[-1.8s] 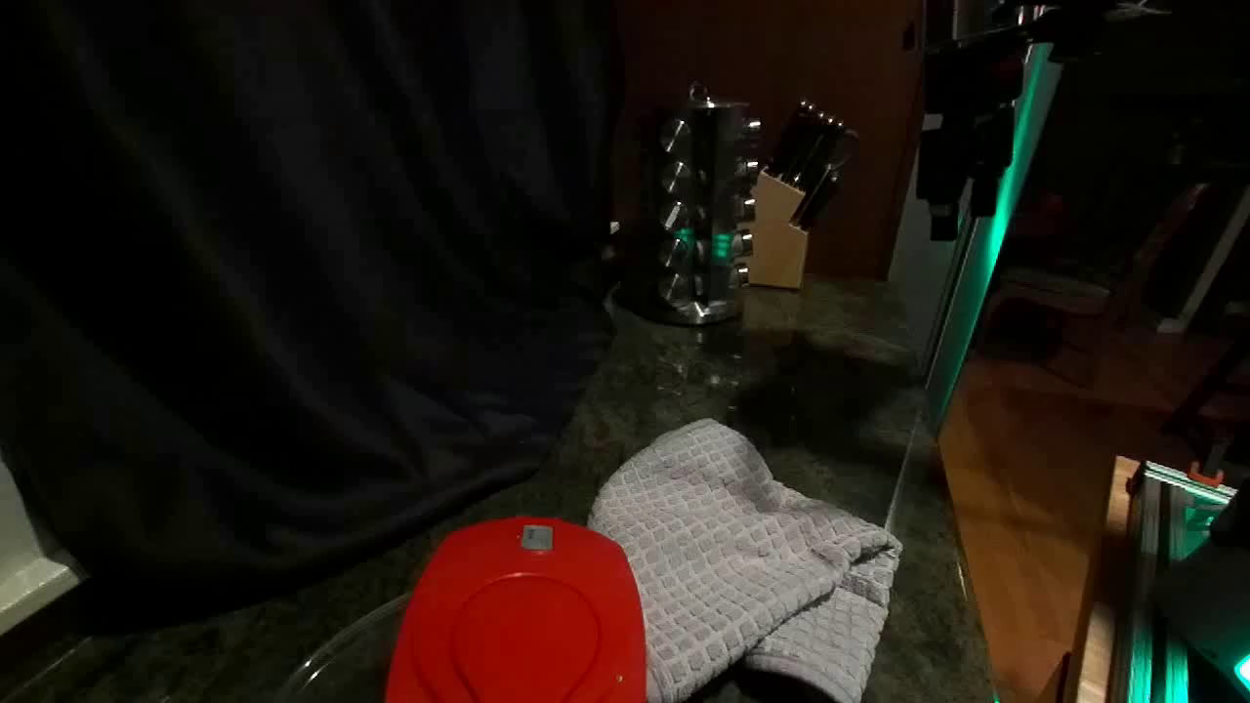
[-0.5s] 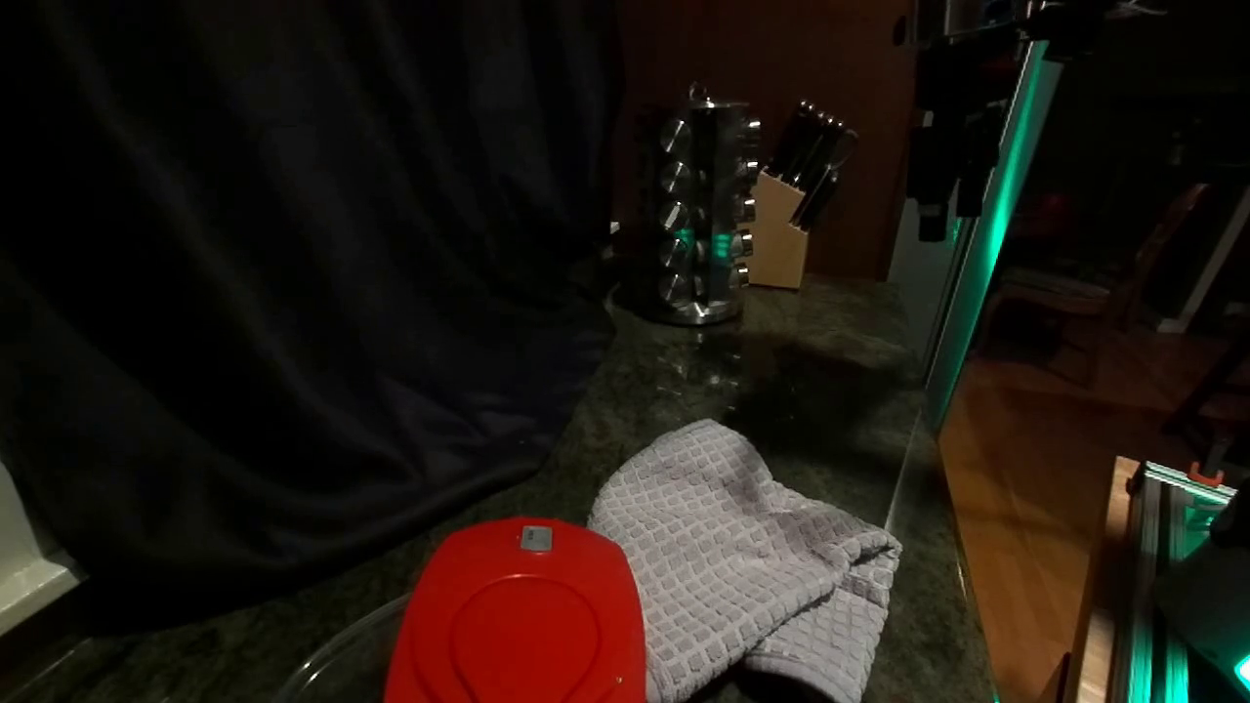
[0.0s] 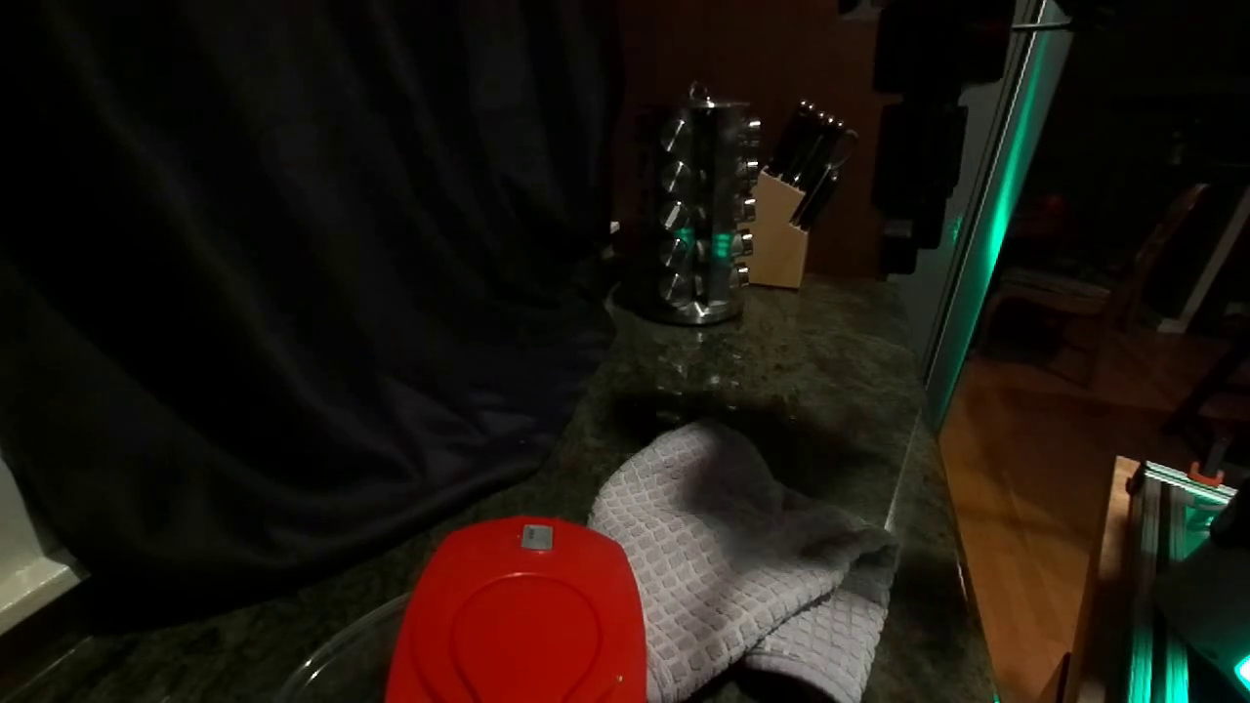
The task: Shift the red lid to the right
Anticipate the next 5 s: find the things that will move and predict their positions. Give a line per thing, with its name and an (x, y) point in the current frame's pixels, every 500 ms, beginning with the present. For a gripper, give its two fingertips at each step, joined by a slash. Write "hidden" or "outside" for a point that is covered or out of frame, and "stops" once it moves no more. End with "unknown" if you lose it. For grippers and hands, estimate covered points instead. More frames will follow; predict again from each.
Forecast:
black robot gripper: (896, 271)/(926, 246) (779, 330)/(854, 314) (713, 366)/(817, 358) (625, 463)/(775, 454) (504, 637)/(712, 622) (410, 701)/(641, 701) (364, 701)/(609, 701) (329, 701)/(582, 701) (327, 701)/(574, 701) (382, 701)/(618, 701) (420, 701)/(664, 701)

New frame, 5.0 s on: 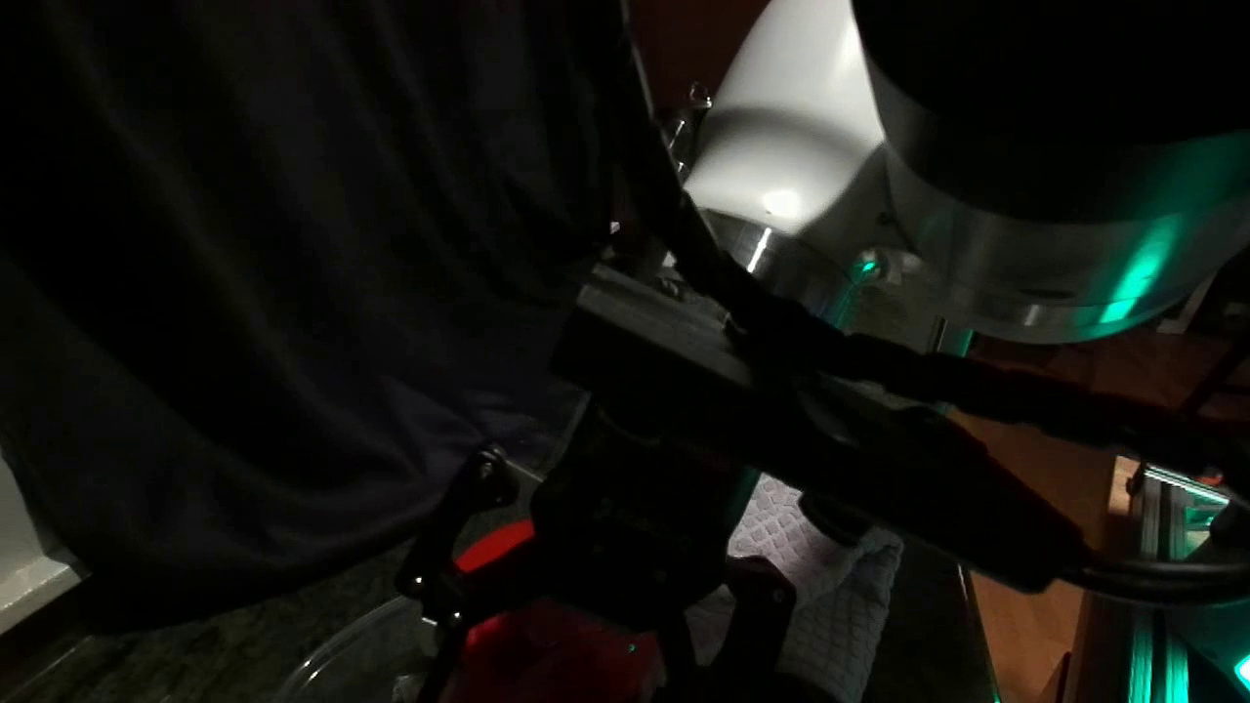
red lid: (543, 631) (545, 640) (543, 635) (540, 629) (538, 627) (547, 605) (559, 578) (535, 616) stops
black robot gripper: (420, 701)/(664, 701) (433, 663)/(655, 701) (419, 654)/(628, 701) (411, 664)/(591, 701) (425, 695)/(533, 701) (452, 700)/(541, 701) (475, 680)/(524, 691) (482, 638)/(644, 687) (482, 606)/(641, 675) (457, 629)/(609, 683) (428, 662)/(576, 693)

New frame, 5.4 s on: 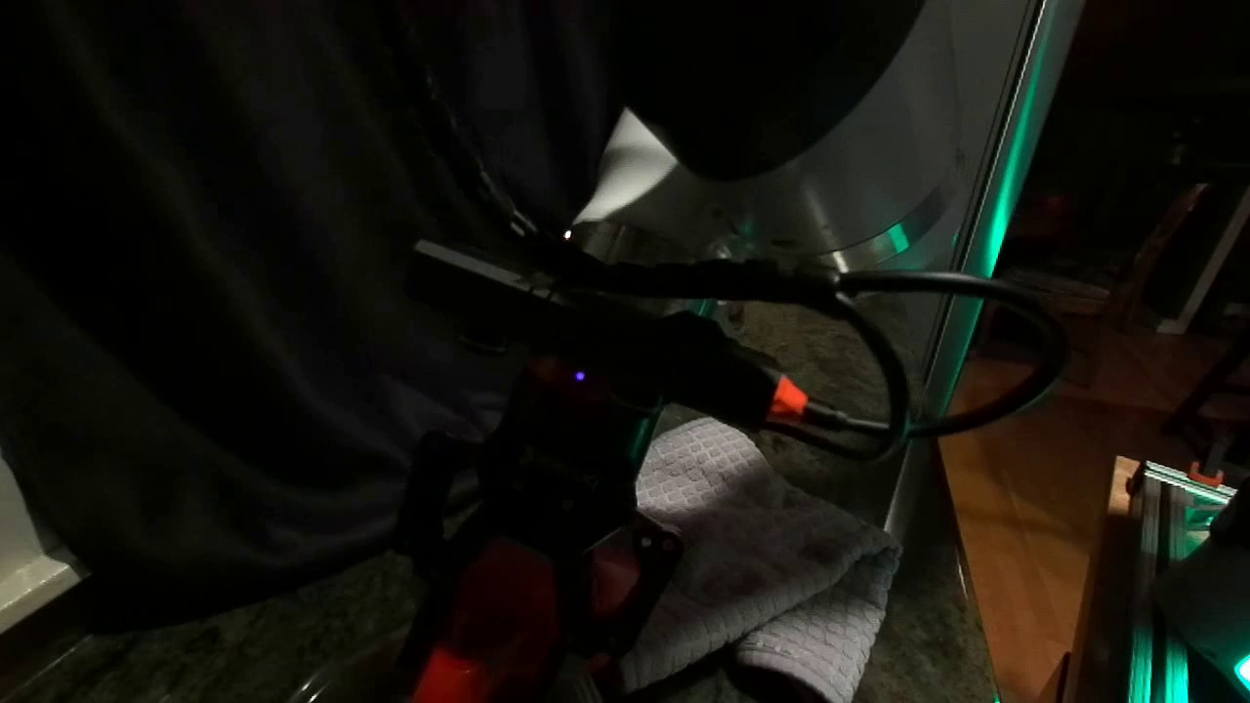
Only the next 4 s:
red lid: (529, 615) (537, 617) (536, 585) (590, 518) (680, 456) (715, 421) (716, 373) (694, 357) (643, 391)
grey dish towel: (730, 562) (730, 562) (730, 562) (730, 562) (732, 563) (739, 548) (748, 513) (754, 490) (754, 488)
black robot gripper: (404, 687)/(549, 701) (415, 684)/(514, 699) (433, 675)/(530, 692) (531, 610)/(627, 620) (682, 477)/(756, 473) (745, 372)/(793, 360) (748, 302)/(780, 292) (746, 250)/(768, 241) (736, 238)/(760, 230)

